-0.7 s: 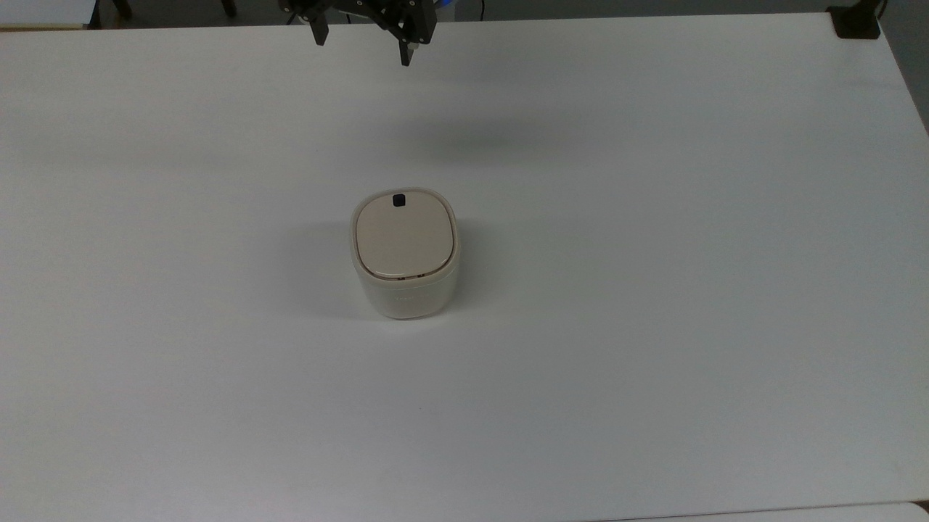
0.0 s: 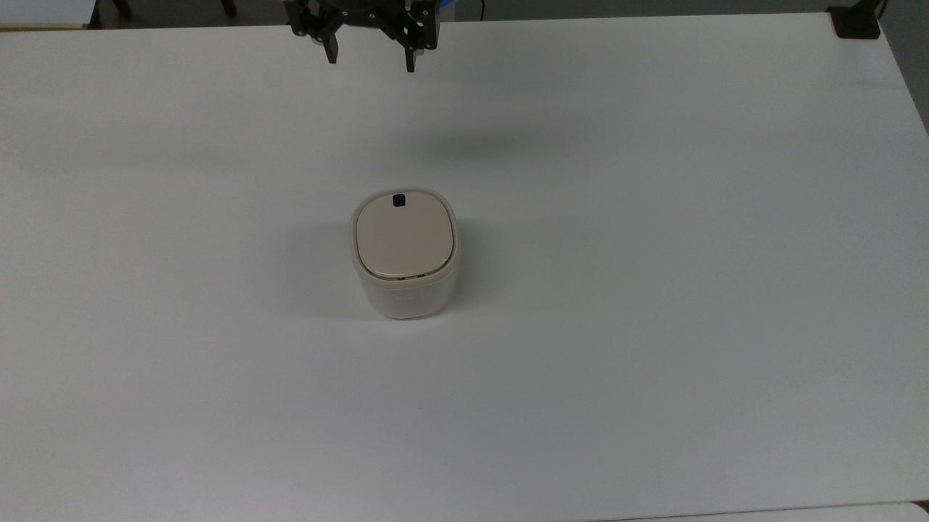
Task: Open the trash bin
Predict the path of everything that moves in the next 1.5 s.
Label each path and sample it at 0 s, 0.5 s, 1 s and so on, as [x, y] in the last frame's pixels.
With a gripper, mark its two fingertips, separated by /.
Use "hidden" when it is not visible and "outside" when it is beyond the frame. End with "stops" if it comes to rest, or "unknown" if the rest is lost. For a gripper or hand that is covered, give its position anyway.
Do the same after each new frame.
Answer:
gripper: [338, 60]/[409, 67] [377, 117]/[378, 117] [384, 194]/[385, 194] [391, 212]/[391, 212]

